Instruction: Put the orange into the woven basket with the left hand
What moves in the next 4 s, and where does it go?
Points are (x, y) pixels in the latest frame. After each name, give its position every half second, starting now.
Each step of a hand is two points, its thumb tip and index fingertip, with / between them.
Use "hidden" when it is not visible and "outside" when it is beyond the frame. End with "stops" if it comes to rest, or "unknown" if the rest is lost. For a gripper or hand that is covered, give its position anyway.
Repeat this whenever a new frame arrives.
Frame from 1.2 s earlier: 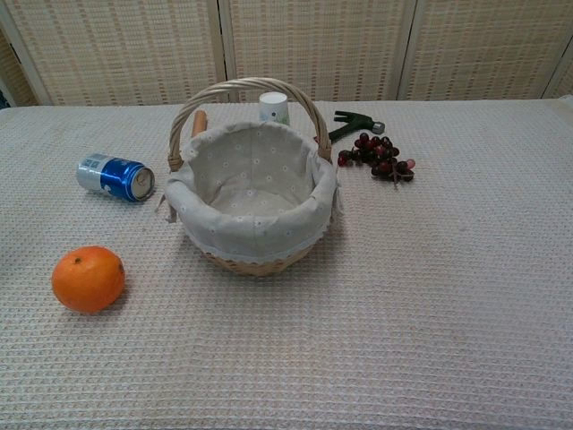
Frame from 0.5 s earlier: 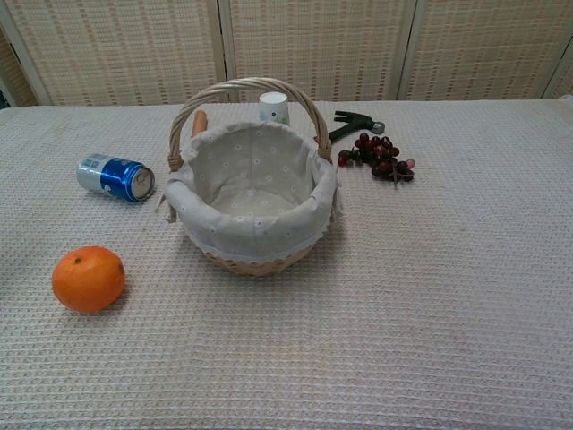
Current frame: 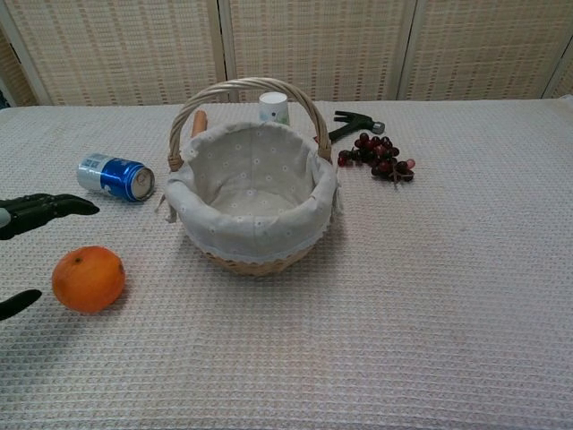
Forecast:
orange: (89, 279) (89, 279) (91, 272) (48, 206) (41, 111) (157, 131) (200, 138) (209, 164) (228, 196)
left robot hand: (40, 293)/(98, 211) (76, 307)/(129, 231) (91, 300)/(134, 230) (58, 235)/(86, 185) (55, 140)/(77, 85) (170, 159)/(192, 100) (215, 167)/(234, 103) (204, 173)/(227, 94) (197, 176)/(221, 92)

